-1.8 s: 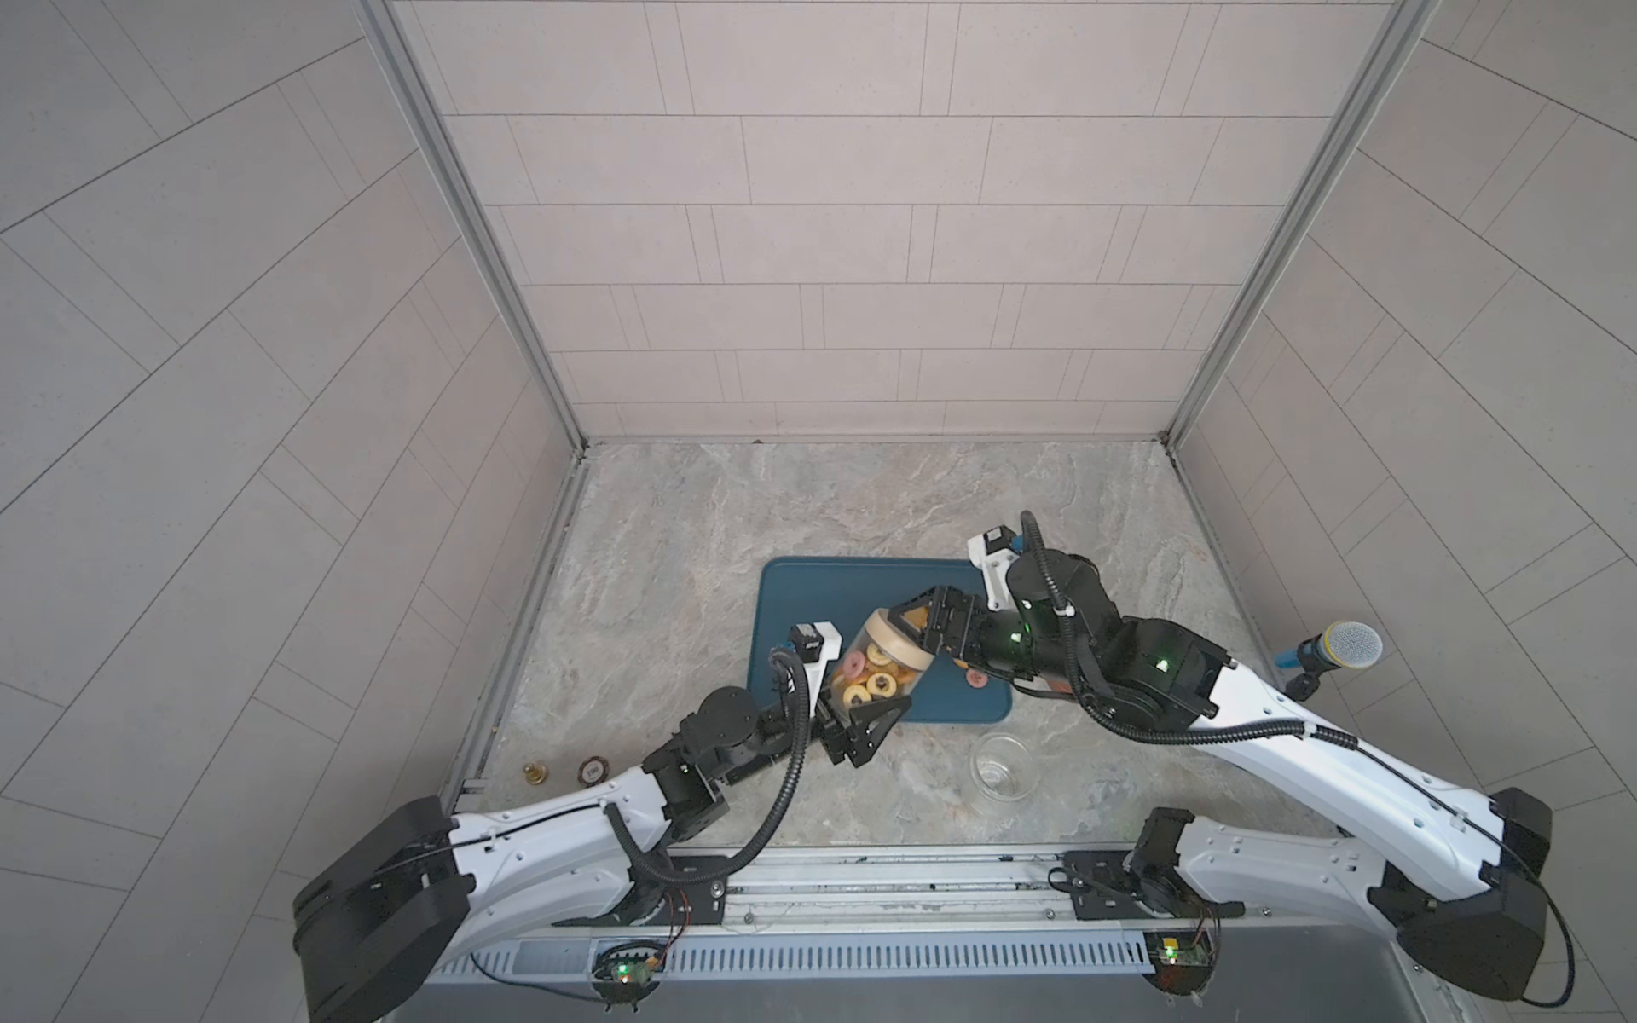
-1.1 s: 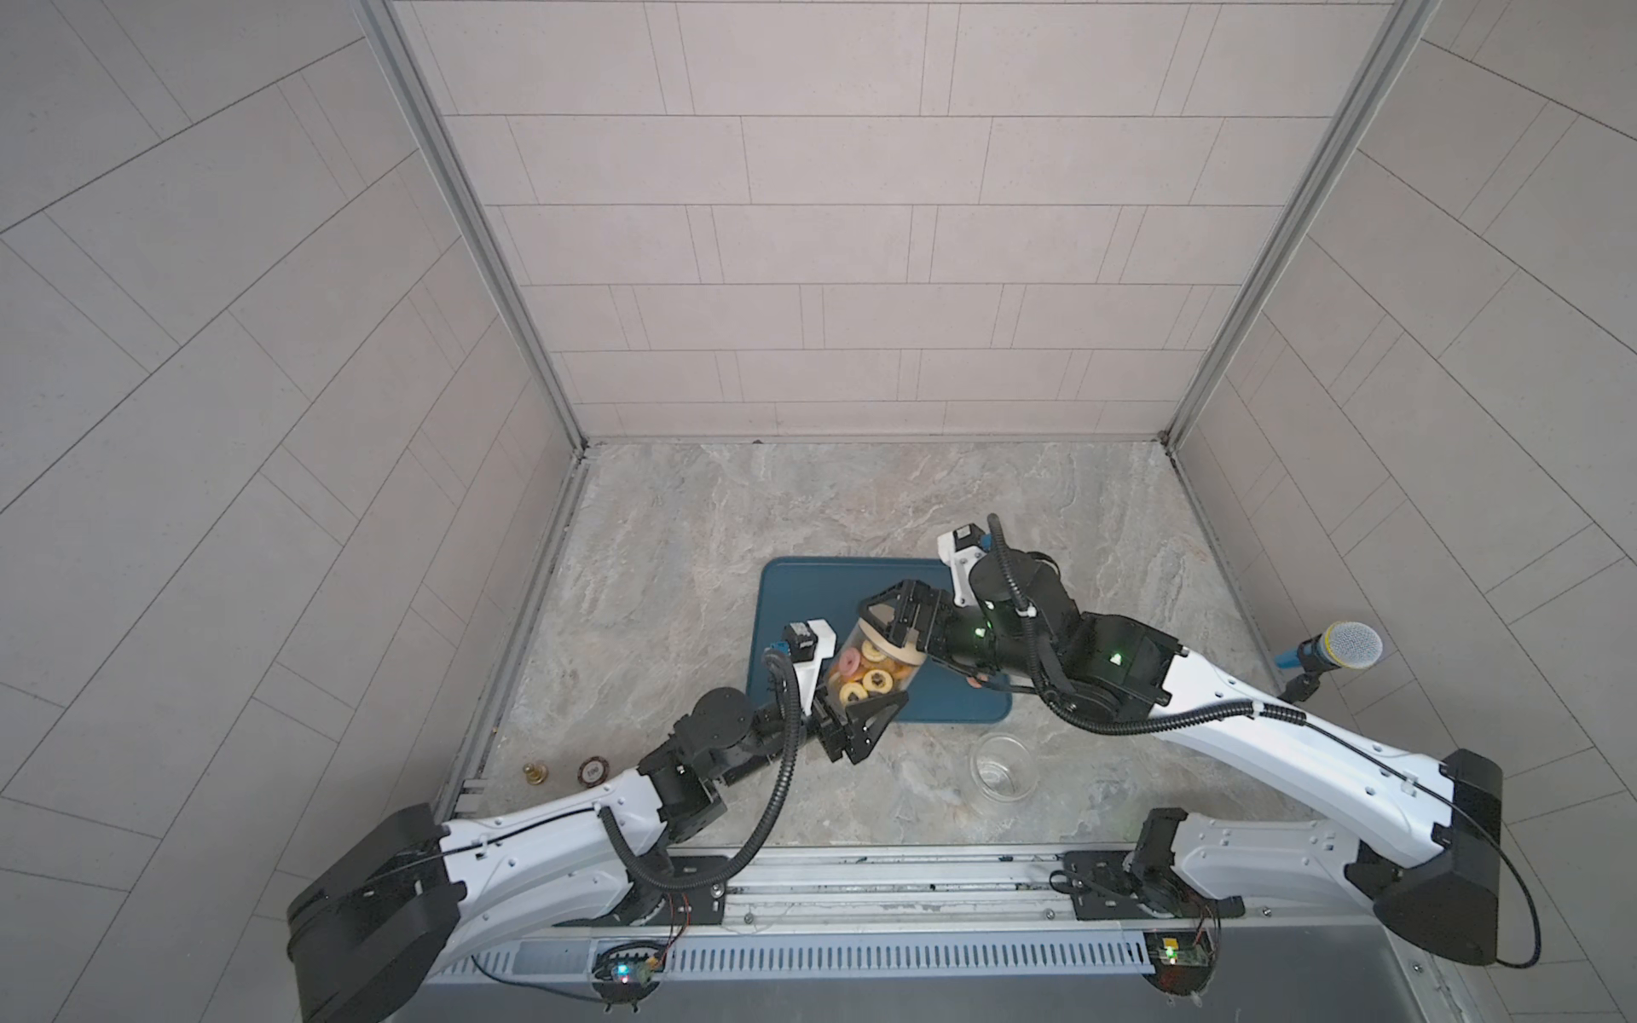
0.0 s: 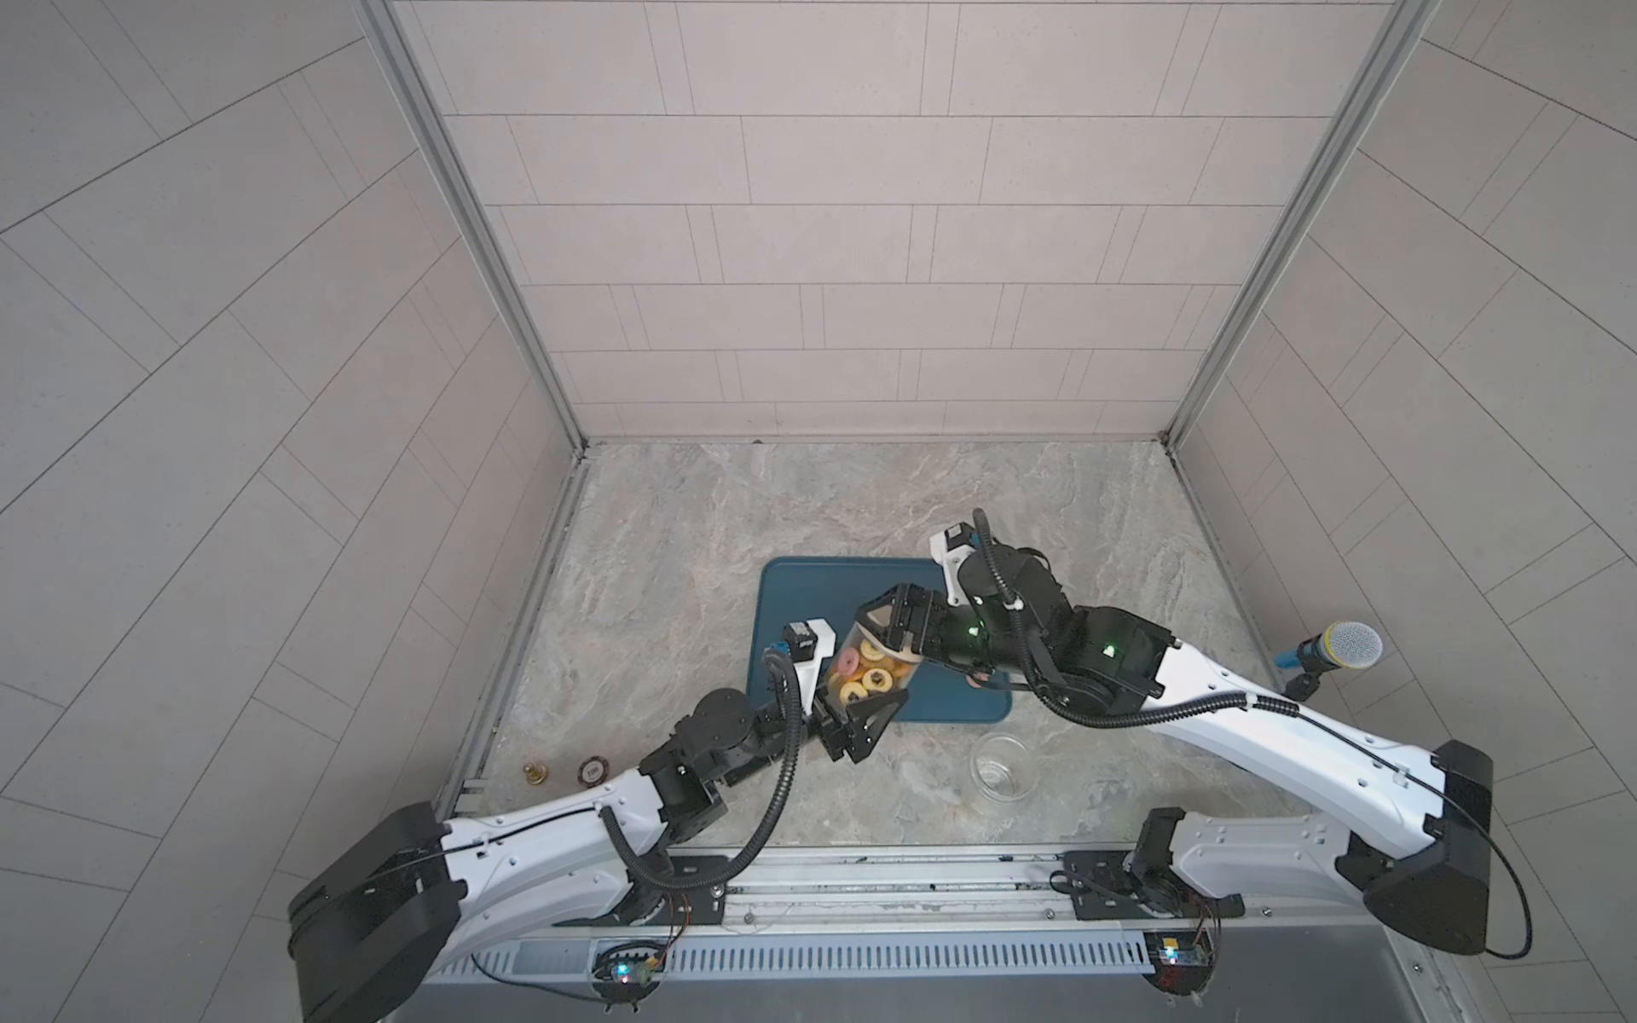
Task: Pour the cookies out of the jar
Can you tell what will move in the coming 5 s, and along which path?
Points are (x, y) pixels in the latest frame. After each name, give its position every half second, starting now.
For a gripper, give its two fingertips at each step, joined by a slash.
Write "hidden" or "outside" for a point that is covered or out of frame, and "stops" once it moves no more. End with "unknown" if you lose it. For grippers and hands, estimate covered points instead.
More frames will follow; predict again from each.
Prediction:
clear plastic jar: (870, 662) (864, 657) (864, 662) (847, 642) (840, 650) (834, 657) (834, 657) (822, 662) (834, 642) (852, 634) (844, 632)
beige jar lid: (890, 632) (883, 627) (888, 627) (866, 608) (864, 615) (862, 621) (860, 621) (840, 624) (854, 598) (880, 591) (926, 556)
batch of assorted cookies: (864, 673) (859, 668) (862, 668) (841, 654) (840, 659) (839, 665) (839, 665) (817, 674) (826, 652) (842, 644) (836, 641)
left gripper: (905, 691)/(836, 652) (898, 685)/(831, 647) (895, 685)/(834, 655) (880, 669)/(811, 635) (871, 681)/(805, 636) (862, 693)/(798, 637) (862, 693)/(798, 637) (860, 686)/(791, 646) (862, 660)/(803, 634) stops
right gripper: (857, 609)/(903, 647) (849, 609)/(895, 642) (867, 609)/(893, 642) (903, 575)/(933, 613) (871, 583)/(908, 626) (839, 591)/(883, 639) (829, 593)/(875, 642) (807, 605)/(853, 642) (821, 583)/(854, 614) (849, 583)/(875, 573) (891, 545)/(919, 546)

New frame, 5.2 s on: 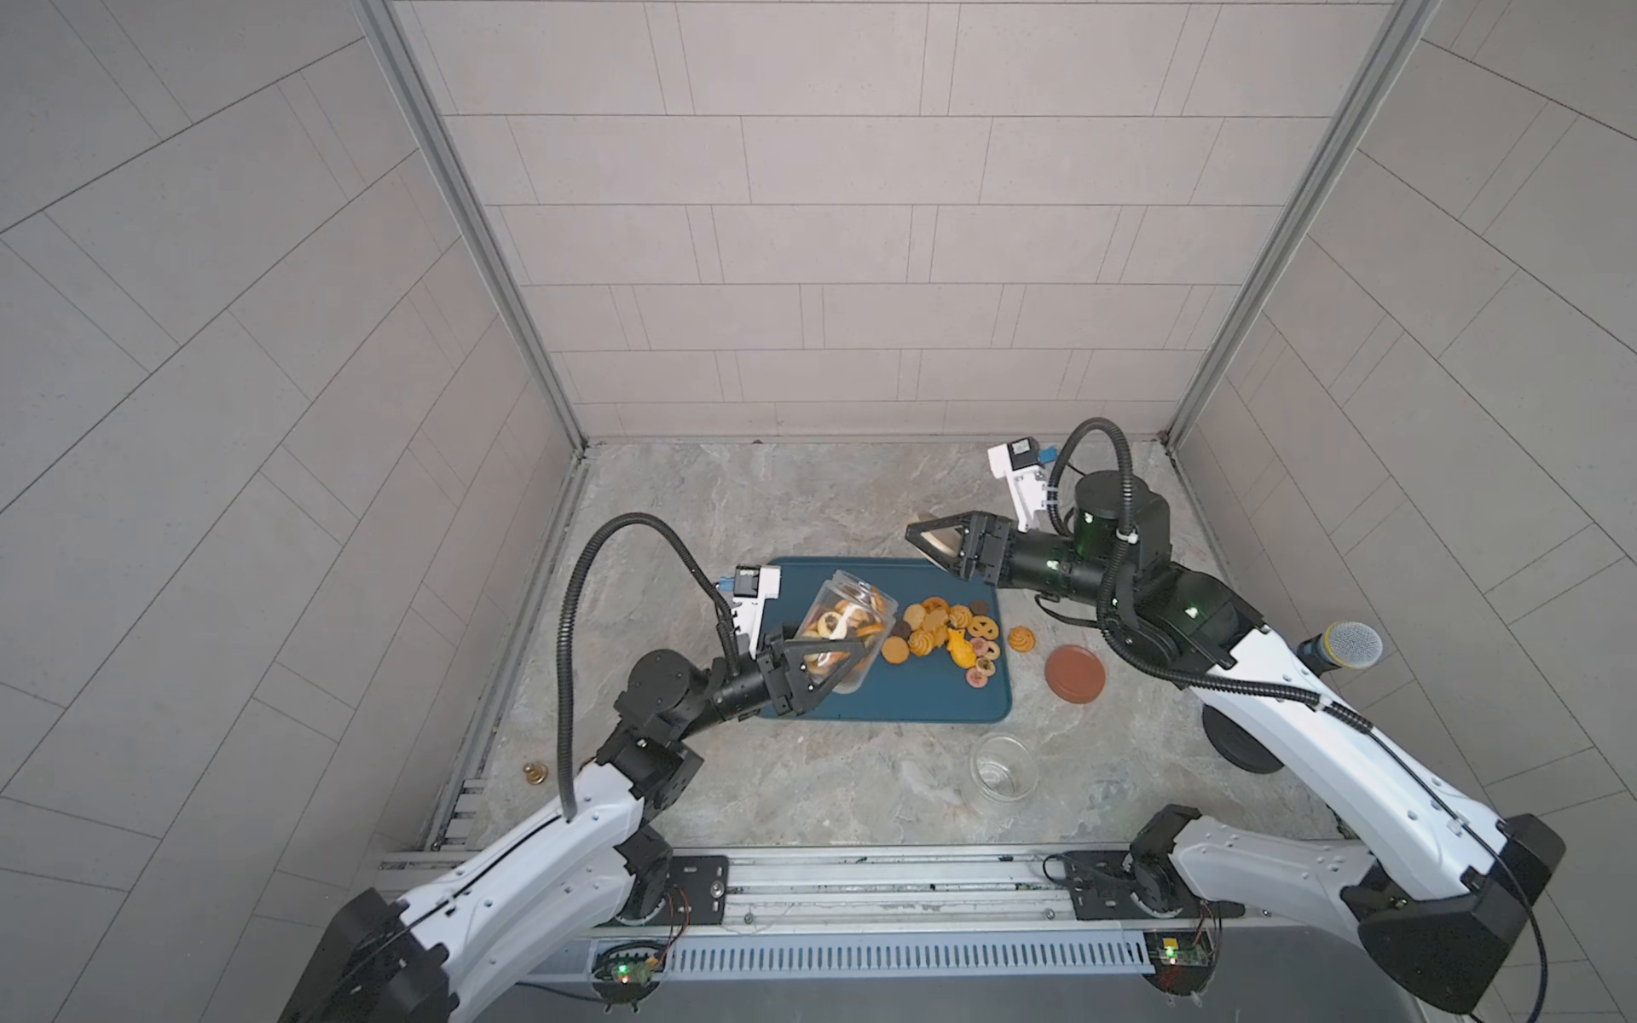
clear plastic jar: (842, 632) (788, 586) (752, 591) (754, 602) (755, 609) (757, 611) (757, 612) (759, 617) (769, 638) (783, 674) (784, 668)
beige jar lid: (941, 545) (1003, 643) (905, 788) (884, 795) (893, 792) stops
batch of assorted cookies: (834, 639) (786, 589) (749, 596) (754, 605) (755, 614) (757, 616) (757, 617) (759, 622) (769, 642) (786, 675) (792, 677)
left gripper: (864, 647)/(811, 627) (821, 594)/(760, 591) (785, 596)/(724, 596) (788, 610)/(726, 607) (788, 619)/(727, 612) (788, 621)/(729, 614) (788, 622)/(729, 615) (790, 627)/(731, 619) (799, 649)/(742, 638) (810, 688)/(764, 666) (782, 689)/(794, 654)
right gripper: (905, 532)/(934, 537) (963, 626)/(995, 650) (872, 780)/(921, 806) (845, 795)/(902, 806) (850, 806)/(916, 790) (852, 808)/(919, 790) (853, 808)/(925, 790) (853, 791)/(929, 778) (895, 740)/(960, 745) (991, 685)/(1029, 714) (999, 681)/(1031, 714)

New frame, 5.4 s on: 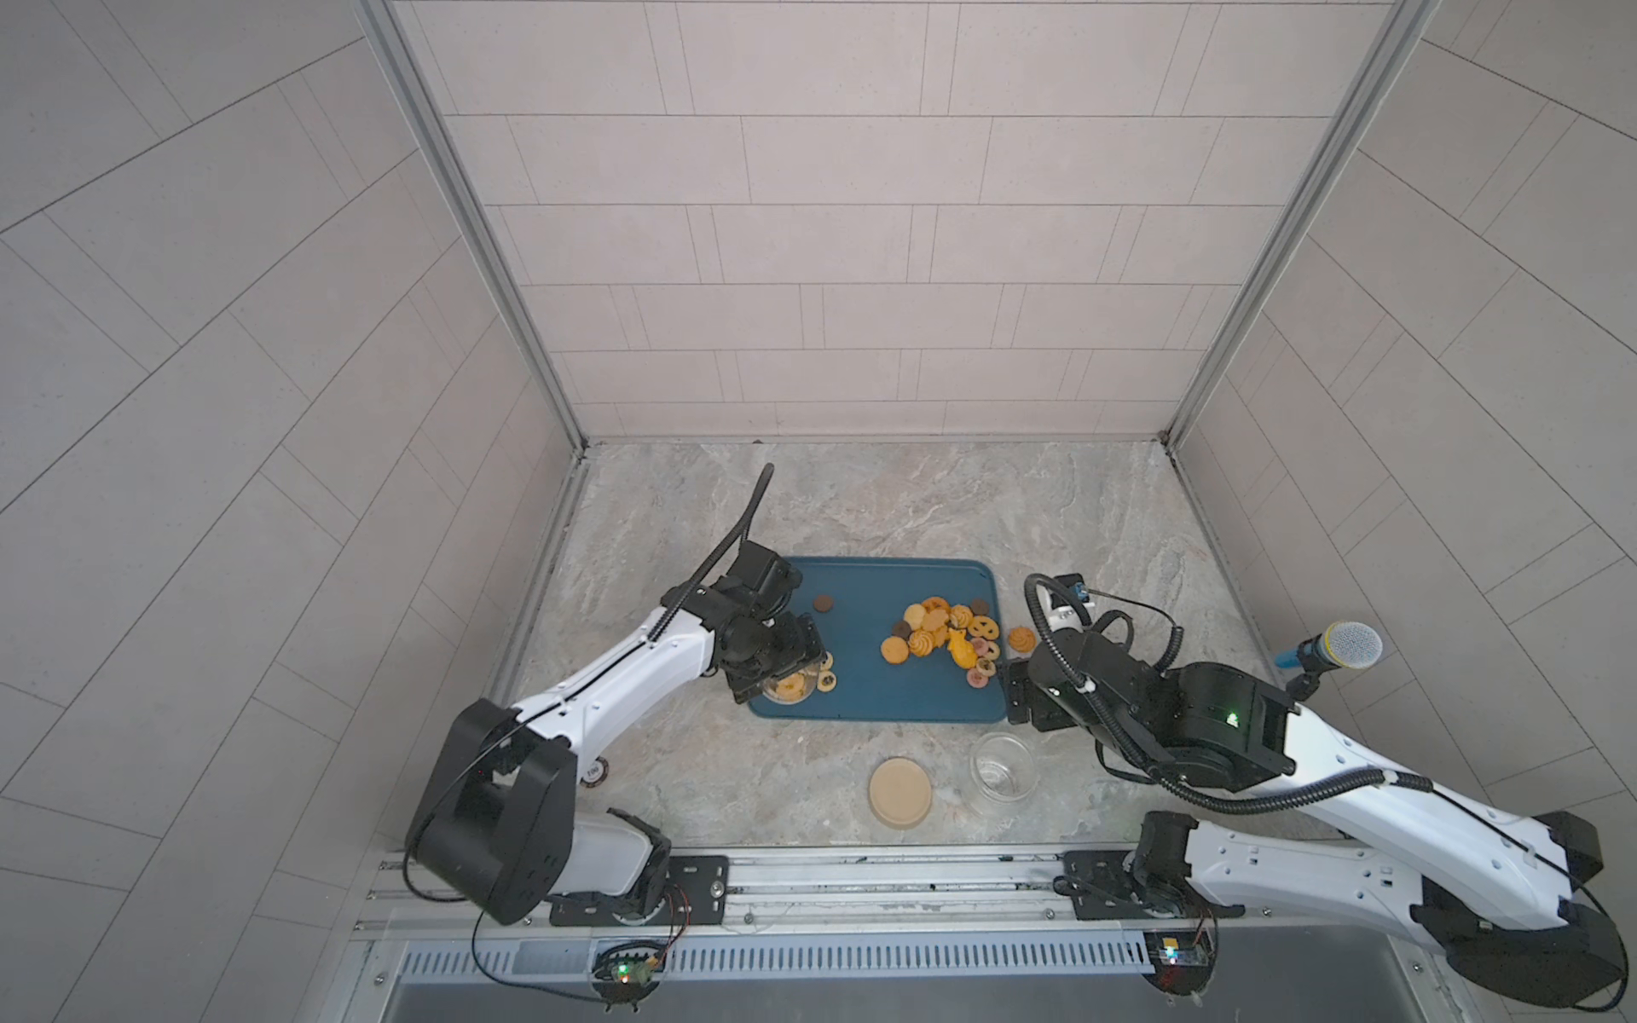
batch of assorted cookies: (798, 678) (800, 676) (803, 673) (810, 669) (816, 666) (816, 665) (816, 673) (817, 676) (824, 668) (824, 661) (829, 652)
left gripper: (757, 691)/(821, 644) (761, 697)/(817, 638) (770, 706)/(811, 627) (791, 704)/(803, 625) (812, 701)/(796, 624) (818, 701)/(785, 624) (801, 712)/(802, 632) (784, 717)/(819, 634) (801, 706)/(821, 621) stops

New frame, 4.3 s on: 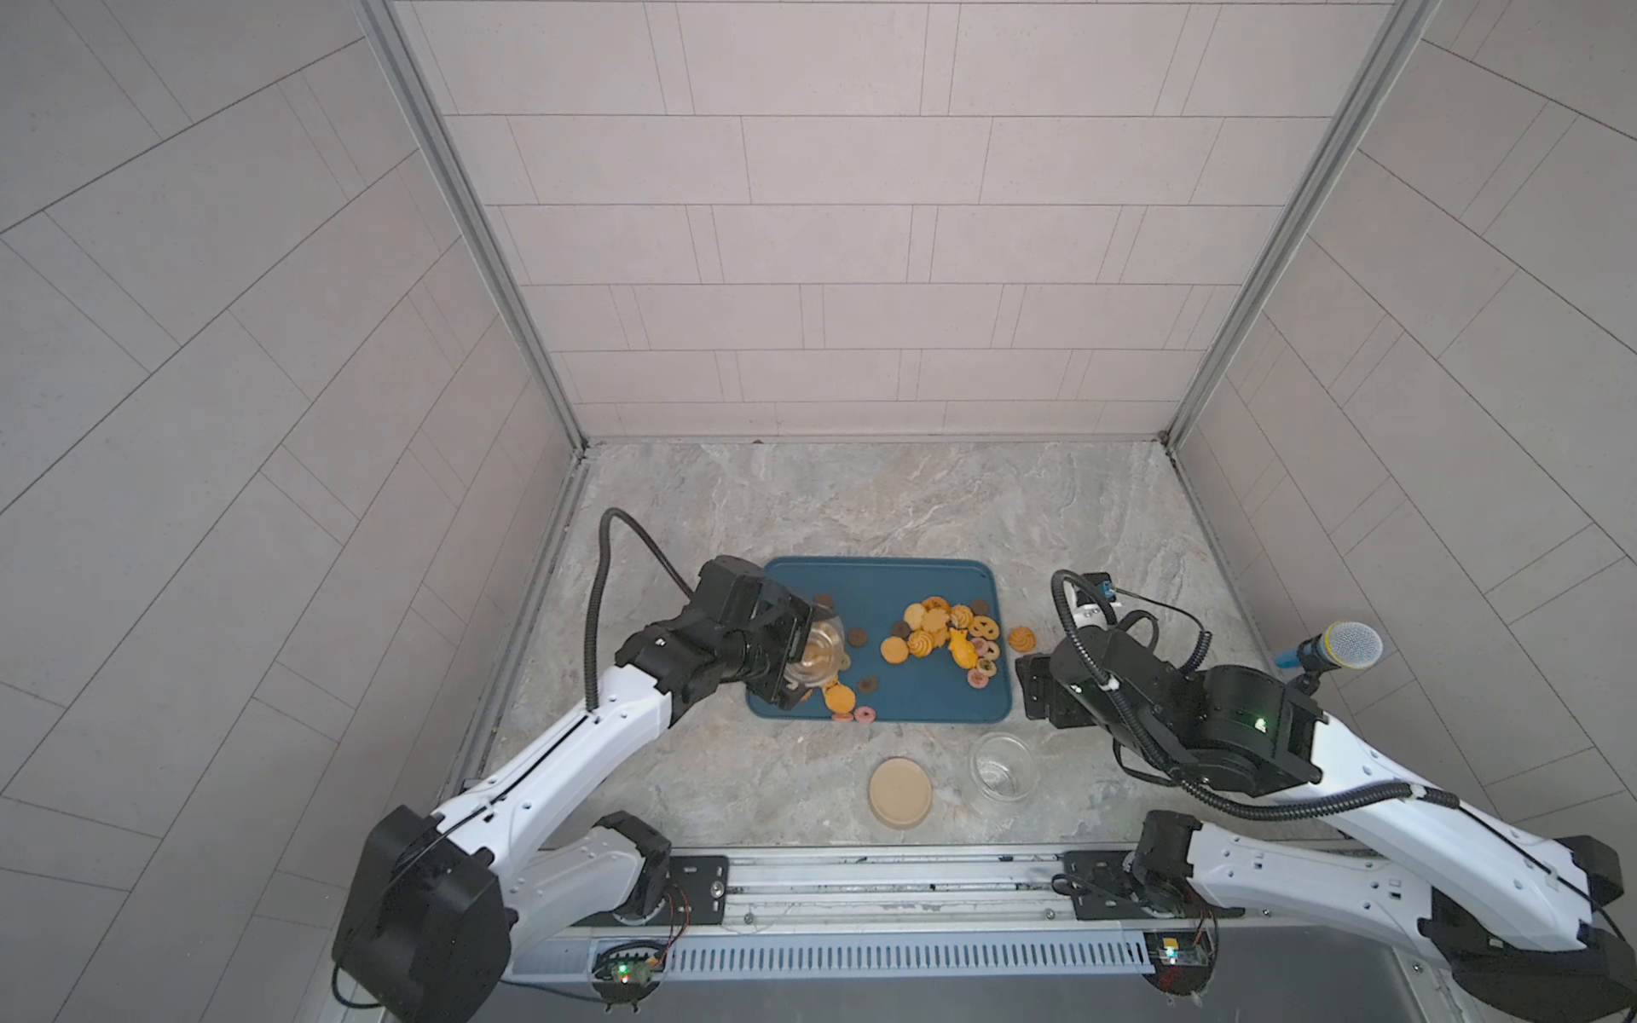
clear plastic jar: (808, 650) (810, 650) (818, 610) (809, 605) (805, 626) (806, 638) (803, 638) (860, 626) (899, 674) (851, 740) (802, 754)
left gripper: (793, 698)/(816, 611) (798, 698)/(818, 611) (831, 611)/(813, 613) (839, 615)/(786, 608) (842, 658)/(774, 616) (846, 670)/(775, 628) (841, 672)/(773, 629) (796, 657)/(739, 637) (740, 628)/(696, 612) (717, 624)/(677, 598) (712, 627)/(668, 602)
right gripper: (1018, 668)/(1046, 708) (1022, 669)/(1050, 710) (986, 656)/(1014, 696) (909, 621)/(943, 655) (850, 608)/(886, 633) (805, 617)/(843, 625) (777, 626)/(819, 615) (826, 625)/(880, 617) (862, 682)/(925, 679) (816, 758)/(878, 743) (769, 778)/(830, 756)

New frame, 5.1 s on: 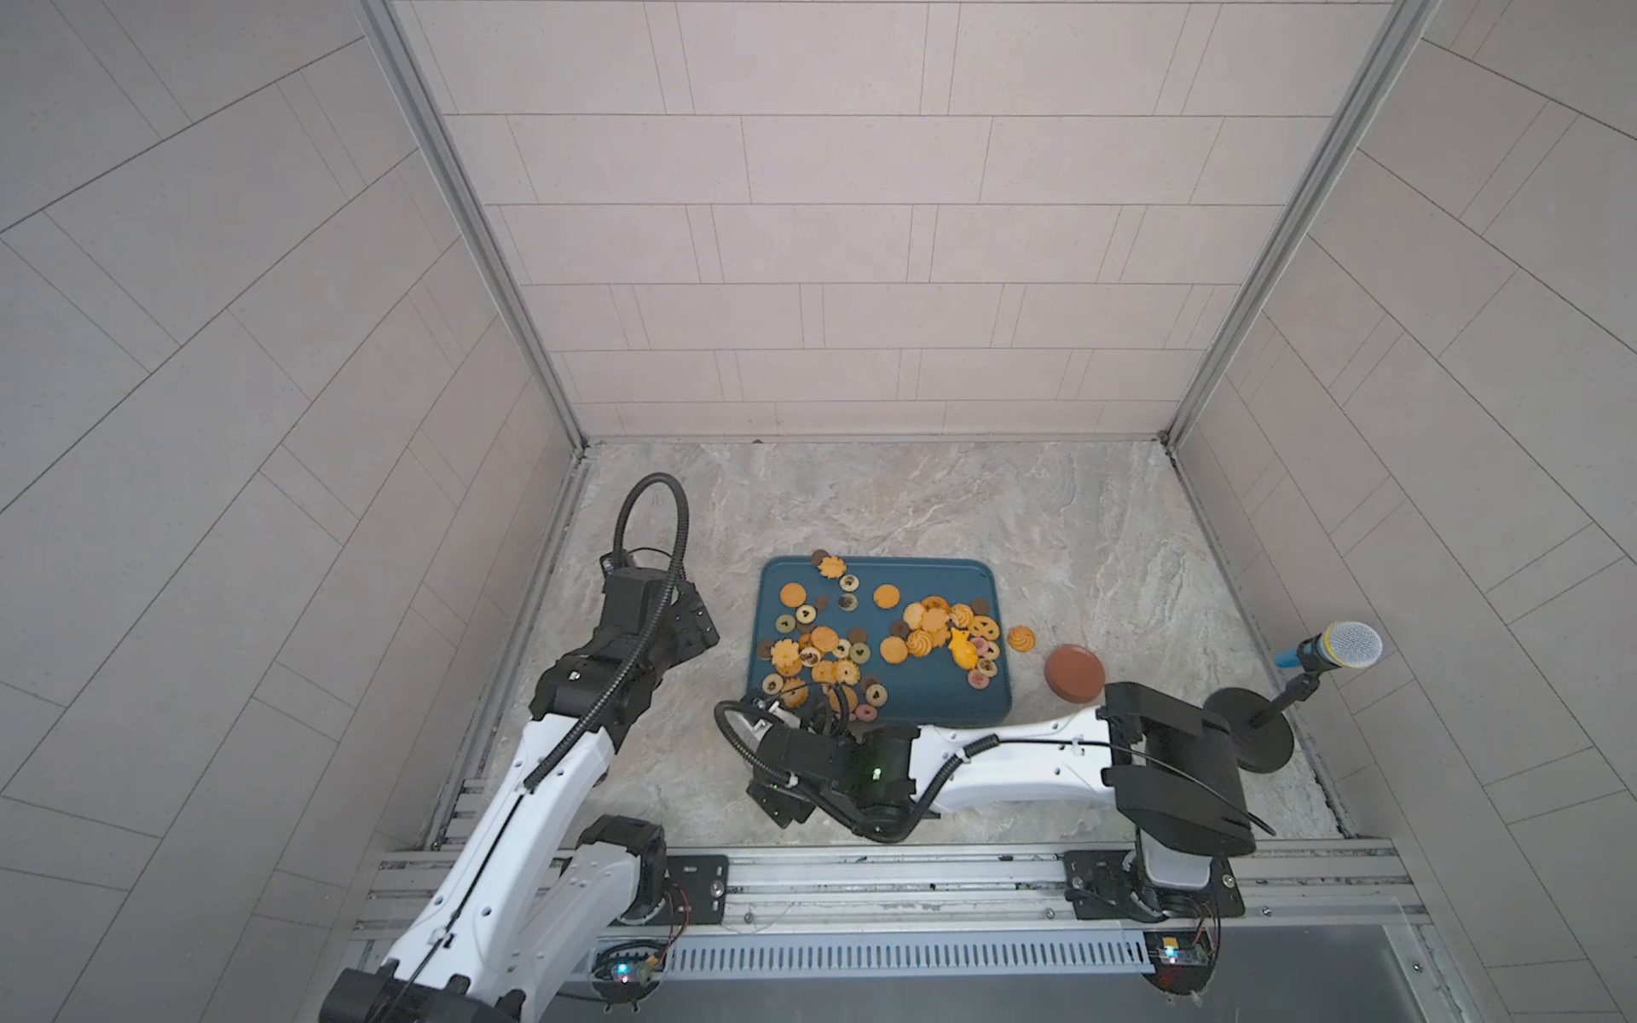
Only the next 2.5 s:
left gripper: (711, 627)/(665, 601) (711, 627)/(665, 601) (711, 631)/(661, 608) (702, 623)/(607, 641) (705, 599)/(600, 622) (701, 593)/(604, 620)
right gripper: (760, 780)/(821, 757) (757, 777)/(826, 757) (882, 660)/(939, 670) (1034, 624)/(1128, 636) (1048, 598)/(1146, 603) (1059, 588)/(1165, 606)

